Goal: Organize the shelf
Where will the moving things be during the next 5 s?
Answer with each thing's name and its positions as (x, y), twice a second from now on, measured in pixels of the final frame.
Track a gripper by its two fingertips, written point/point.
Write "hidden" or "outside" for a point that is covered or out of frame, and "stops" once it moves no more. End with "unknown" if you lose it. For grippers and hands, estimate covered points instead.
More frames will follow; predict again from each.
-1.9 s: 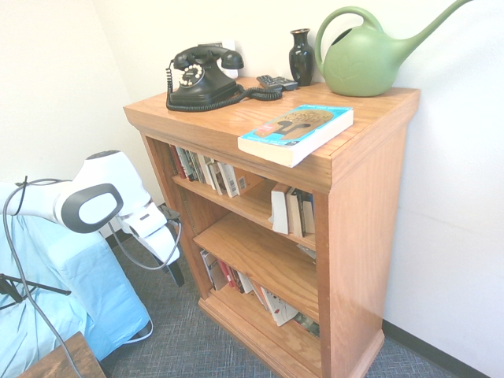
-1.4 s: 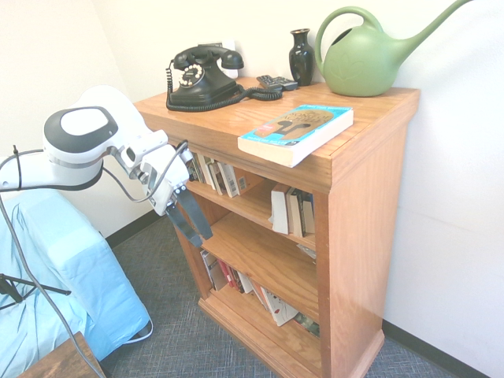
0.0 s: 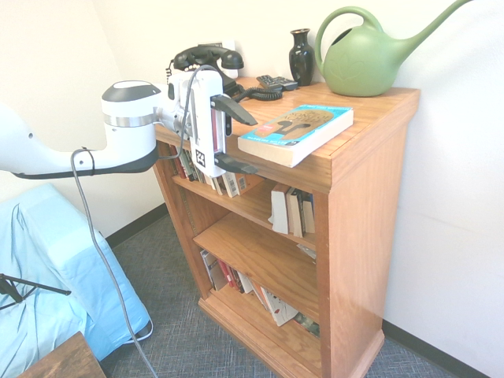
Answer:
blue paperback book: (297, 133) (297, 133) (297, 133) (297, 133) (298, 132) (299, 132) (287, 112) (229, 109) (182, 119) (166, 140) (164, 159)
gripper: (251, 125)/(252, 168) (265, 126)/(265, 167) (272, 123)/(272, 164) (273, 126)/(273, 164) (274, 136)/(273, 158) (274, 145)/(274, 153) (260, 132)/(260, 139) (209, 138)/(209, 143) (153, 164)/(154, 166) (150, 189)/(150, 190) (151, 207)/(151, 207)

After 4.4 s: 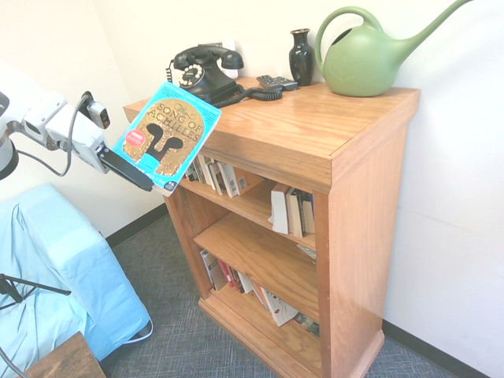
blue paperback book: (166, 138) (164, 157) (160, 177) (165, 191) (179, 196) (187, 201) (194, 206) (197, 213) (201, 214) (207, 213) (217, 211)
gripper: (150, 187)/(150, 188) (151, 205)/(151, 205) (147, 224)/(147, 224) (154, 237)/(153, 237) (168, 240)/(166, 239) (179, 241)/(177, 240) (188, 243)/(185, 242) (188, 251)/(185, 250) (187, 251)/(184, 249) (191, 251)/(188, 248) (198, 246)/(195, 243)

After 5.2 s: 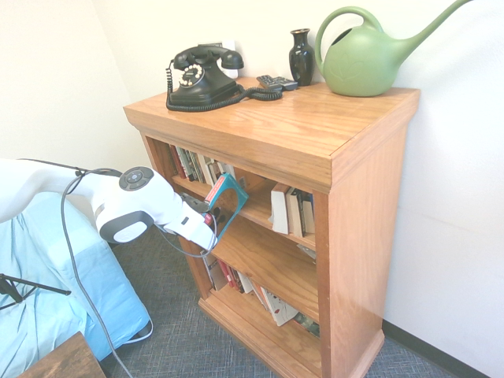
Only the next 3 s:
blue paperback book: (220, 211) (220, 202) (224, 198) (232, 190) (236, 186) (240, 182) (243, 179)
gripper: (203, 245)/(199, 242) (205, 233)/(201, 231) (209, 228)/(206, 227) (217, 221)/(213, 220) (221, 213)/(218, 212) (223, 206)/(219, 205) (218, 210)/(205, 206)

